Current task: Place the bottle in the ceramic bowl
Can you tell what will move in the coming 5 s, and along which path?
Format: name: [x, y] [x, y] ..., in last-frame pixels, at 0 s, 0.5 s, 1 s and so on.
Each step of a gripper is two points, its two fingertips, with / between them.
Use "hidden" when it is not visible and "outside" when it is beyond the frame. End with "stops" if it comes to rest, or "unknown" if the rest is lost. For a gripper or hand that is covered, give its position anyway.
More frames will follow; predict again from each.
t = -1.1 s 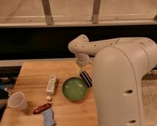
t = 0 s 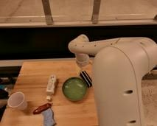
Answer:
white bottle: [51, 87] [51, 87] [51, 87] [51, 87] [51, 87] [51, 87] [51, 87] [51, 87] [51, 87] [55, 87] [57, 86]
robot's right gripper: [79, 76]/[90, 67] [79, 76]/[90, 67] [79, 77]/[90, 67] [73, 74]/[85, 65] [59, 70]/[72, 63] [58, 71]/[71, 64] [53, 82]/[67, 74] [48, 84]/[62, 76] [48, 87]/[61, 79] [51, 88]/[60, 83] [54, 84]/[56, 83]

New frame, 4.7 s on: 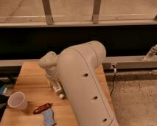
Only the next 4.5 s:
white bottle: [56, 87] [57, 86] [58, 79] [67, 77] [76, 75] [80, 77] [80, 81] [81, 84] [79, 84] [78, 83]
robot's right gripper: [52, 86]/[58, 83] [55, 83]/[56, 83] [57, 76]/[58, 75] [61, 67]/[61, 66] [72, 68]/[73, 67] [80, 73]/[81, 73] [79, 80]/[80, 79] [75, 81]/[83, 78] [72, 82]/[86, 77] [72, 82]/[86, 77]

